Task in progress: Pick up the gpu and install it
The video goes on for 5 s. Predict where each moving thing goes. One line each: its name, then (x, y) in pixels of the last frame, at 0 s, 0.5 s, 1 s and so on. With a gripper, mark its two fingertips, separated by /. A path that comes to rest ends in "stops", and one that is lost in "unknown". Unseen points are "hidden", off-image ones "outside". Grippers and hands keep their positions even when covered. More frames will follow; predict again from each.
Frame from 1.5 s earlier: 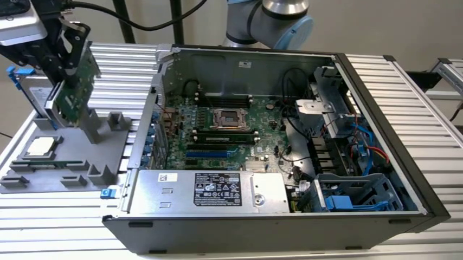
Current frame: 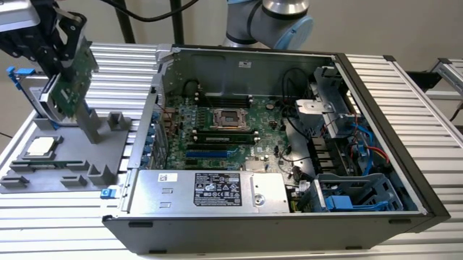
green graphics card: (69, 84) (69, 83) (68, 82) (67, 81) (66, 79) (67, 78) (69, 78) (72, 78) (74, 78) stops
gripper: (67, 78)/(67, 78) (66, 76)/(66, 76) (65, 74)/(65, 74) (64, 73)/(64, 73) (64, 72)/(64, 72) (64, 72)/(64, 72) (68, 72)/(68, 72) (71, 72)/(71, 72) stops

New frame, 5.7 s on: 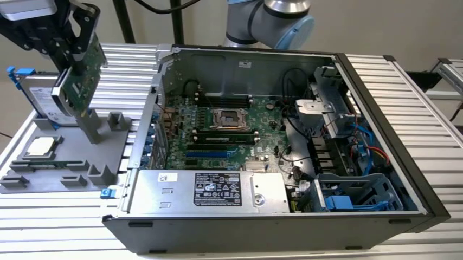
green graphics card: (80, 78) (82, 78) (85, 78) (87, 78) (89, 78) (91, 78) (93, 78) (96, 78) (100, 78) (103, 78) (107, 78)
gripper: (79, 72)/(79, 72) (81, 72)/(81, 72) (83, 72)/(83, 72) (86, 72)/(86, 72) (88, 73)/(88, 73) (90, 73)/(90, 73) (93, 73)/(93, 73) (95, 73)/(95, 73) (99, 73)/(99, 73) (103, 73)/(103, 73) (107, 73)/(107, 73)

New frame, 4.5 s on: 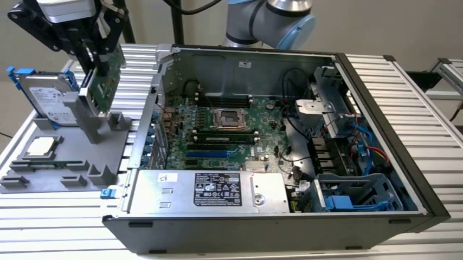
green graphics card: (103, 78) (107, 78) (110, 78) (112, 78) (114, 78) (117, 78) (120, 78) (124, 78) (127, 78) (131, 78) (136, 78)
gripper: (103, 73)/(103, 73) (107, 73)/(107, 73) (111, 73)/(111, 73) (112, 71)/(112, 71) (114, 71)/(114, 71) (117, 71)/(117, 71) (121, 71)/(121, 71) (125, 72)/(125, 72) (129, 72)/(129, 72) (133, 72)/(133, 72) (138, 72)/(138, 72)

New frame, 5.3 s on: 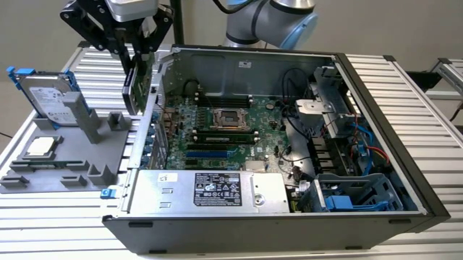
green graphics card: (139, 78) (143, 78) (147, 78) (150, 78) (154, 78) (158, 78) (161, 78) (165, 78) (169, 78) (172, 78) (176, 78)
gripper: (140, 72)/(140, 72) (145, 72)/(145, 72) (149, 72)/(149, 72) (153, 72)/(153, 72) (157, 72)/(157, 72) (161, 73)/(161, 73) (165, 73)/(165, 73) (169, 73)/(169, 73) (173, 73)/(173, 73) (177, 73)/(177, 73) (180, 73)/(180, 73)

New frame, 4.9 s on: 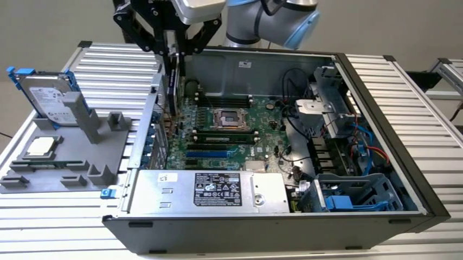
green graphics card: (175, 78) (179, 78) (182, 78) (186, 78) (190, 78) (193, 78) (197, 78) (200, 78) (204, 78) (207, 78) (210, 78)
gripper: (180, 73)/(180, 73) (183, 73)/(183, 73) (187, 73)/(187, 73) (190, 73)/(190, 73) (194, 73)/(194, 73) (197, 74)/(197, 74) (200, 74)/(200, 74) (203, 74)/(203, 74) (207, 74)/(207, 74) (209, 74)/(209, 74) (213, 74)/(213, 74)

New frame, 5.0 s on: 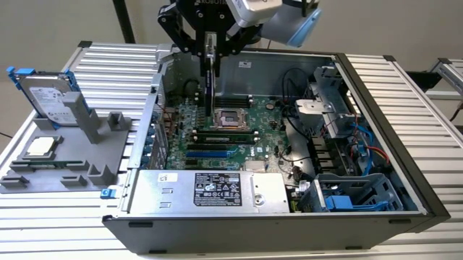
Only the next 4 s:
green graphics card: (210, 78) (213, 78) (216, 78) (219, 79) (222, 79) (224, 79) (226, 79) stops
gripper: (213, 74)/(213, 74) (215, 74)/(215, 74) (218, 74)/(218, 74) (221, 74)/(221, 74) (224, 74)/(224, 74) (226, 74)/(226, 74) stops

